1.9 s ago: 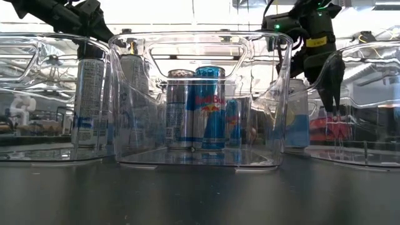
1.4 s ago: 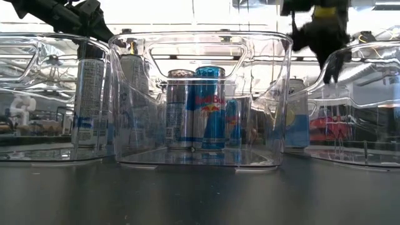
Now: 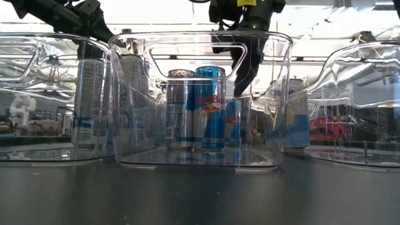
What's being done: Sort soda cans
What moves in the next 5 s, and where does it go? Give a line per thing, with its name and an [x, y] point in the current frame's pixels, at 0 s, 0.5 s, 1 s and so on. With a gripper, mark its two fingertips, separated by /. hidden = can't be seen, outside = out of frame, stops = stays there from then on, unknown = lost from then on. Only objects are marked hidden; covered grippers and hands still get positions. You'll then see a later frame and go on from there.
clear plastic bin with handle cutout: [200, 100] [200, 100] [215, 102] [219, 102] stops
silver and blue Red Bull can: [181, 110] [181, 110] [187, 110] stops
light blue Red Bull can: [209, 109] [209, 109] [216, 109] stops
robot's left gripper: [118, 56]/[122, 44] [118, 56]/[122, 44] [118, 56]/[122, 44] [118, 56]/[122, 44] [118, 56]/[122, 44] [119, 56]/[122, 44] [121, 50]/[126, 39] [119, 50]/[129, 35] [116, 73]/[134, 65] [107, 100]/[125, 98] [104, 113]/[122, 112]
robot's right gripper: [235, 92]/[235, 96] [234, 106]/[234, 110] [241, 116]/[240, 117] [236, 113]/[236, 114] [241, 72]/[241, 76] [260, 47]/[265, 52] [266, 33]/[275, 45] [264, 35]/[271, 46] stops

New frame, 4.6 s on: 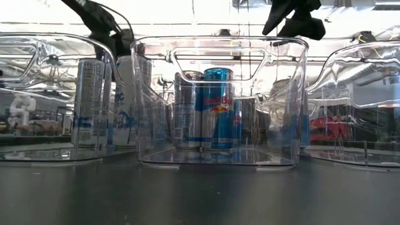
lemon Spindrift can: [118, 120] [118, 120] [118, 120] hidden [157, 30] [190, 7] [197, 0] [188, 0] [145, 37] [102, 75] [99, 75]
robot's left gripper: [107, 104]/[125, 102] [103, 113]/[121, 113] [101, 110]/[116, 110] [115, 68]/[129, 63] [152, 24]/[160, 12] [182, 9]/outside outside outside [138, 3]/outside [125, 79]/[81, 30] [119, 74]/outside
robot's right gripper: [263, 36]/[271, 46] [263, 36]/[271, 46] [263, 36]/[271, 46] [261, 34]/[269, 45] [260, 33]/[268, 44] [265, 33]/[272, 45] [275, 41]/[282, 52] [292, 48]/[298, 57] stops

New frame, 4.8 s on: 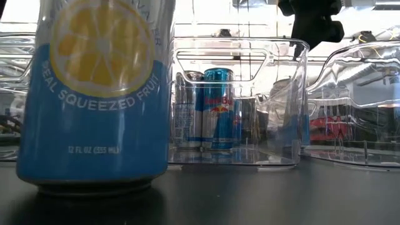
robot's left gripper: [129, 75]/[89, 1] [132, 35]/outside outside outside [175, 7]/outside [157, 75]/[165, 66] [149, 88]/[158, 81] [152, 88]/[163, 79] [150, 101]/[161, 95] [155, 101]/[167, 95] [151, 106]/[162, 98]
robot's right gripper: [292, 48]/[298, 57] [292, 48]/[298, 57] [292, 48]/[298, 57] [287, 45]/[294, 55] [270, 39]/[278, 49] [262, 39]/[273, 50] [258, 52]/[270, 61] [256, 58]/[268, 66] stops

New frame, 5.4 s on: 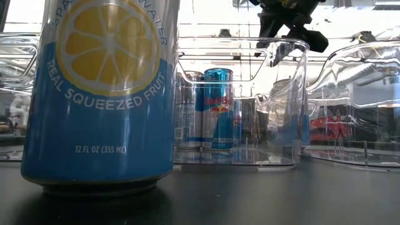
lemon Spindrift can: hidden hidden hidden hidden hidden hidden hidden hidden [316, 13] [311, 59] [311, 68]
robot's left gripper: [156, 102]/[167, 95] [146, 109]/[157, 104] [152, 111]/[163, 106] [150, 117]/[162, 113] [156, 107]/[165, 100] [183, 31]/[188, 9] outside outside [272, 1]/outside [271, 68]/[319, 0] [271, 72]/[322, 5]
robot's right gripper: [255, 58]/[267, 66] [255, 57]/[267, 66] [252, 55]/[264, 64] [250, 53]/[262, 63] [251, 54]/[262, 63] [280, 56]/[292, 63] [296, 52]/[305, 58] [315, 60]/[323, 63] [317, 61]/[326, 64] [320, 59]/[329, 63] [323, 57]/[332, 61]

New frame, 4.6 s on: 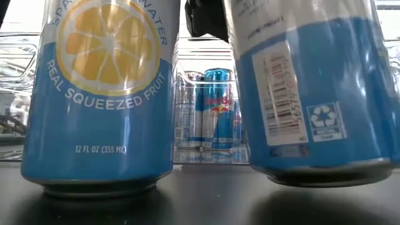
lemon Spindrift can: [309, 70] [311, 67] [311, 67] [309, 81] stops
robot's left gripper: [271, 69]/[317, 1] [270, 72]/[322, 4] [270, 73]/[322, 5] [258, 78]/outside [265, 59]/outside outside outside [224, 15]/outside [185, 43]/[181, 27] [162, 49]/[174, 47] [143, 50]/[157, 44]
robot's right gripper: [321, 59]/[330, 62] [323, 57]/[332, 61] [323, 57]/[331, 61] [323, 57]/[331, 61] [322, 57]/[332, 61] [322, 57]/[332, 61] [315, 52]/[324, 58] [275, 24]/[285, 38] [255, 40]/[265, 46] [253, 49]/[263, 53] [253, 51]/[262, 53]

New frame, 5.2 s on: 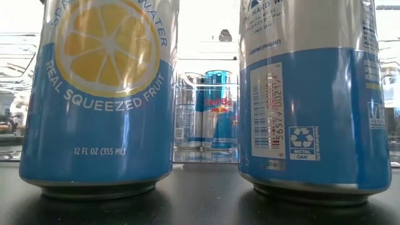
light blue Red Bull can: [232, 122] [232, 122] [232, 122] [232, 122] [232, 122] [232, 122] [232, 120] [232, 112] [216, 57] [200, 1] [195, 1]
robot's left gripper: [137, 37]/[146, 25] [124, 51]/[137, 37] [128, 48]/[137, 29] stops
robot's right gripper: [242, 51]/[249, 55] [232, 66]/[239, 70] [224, 67]/[230, 70] [226, 71]/[242, 77] [222, 77]/[240, 84] [220, 101]/[240, 105] [224, 114]/[240, 116] [229, 105]/[240, 107] [226, 26]/[236, 37] outside outside

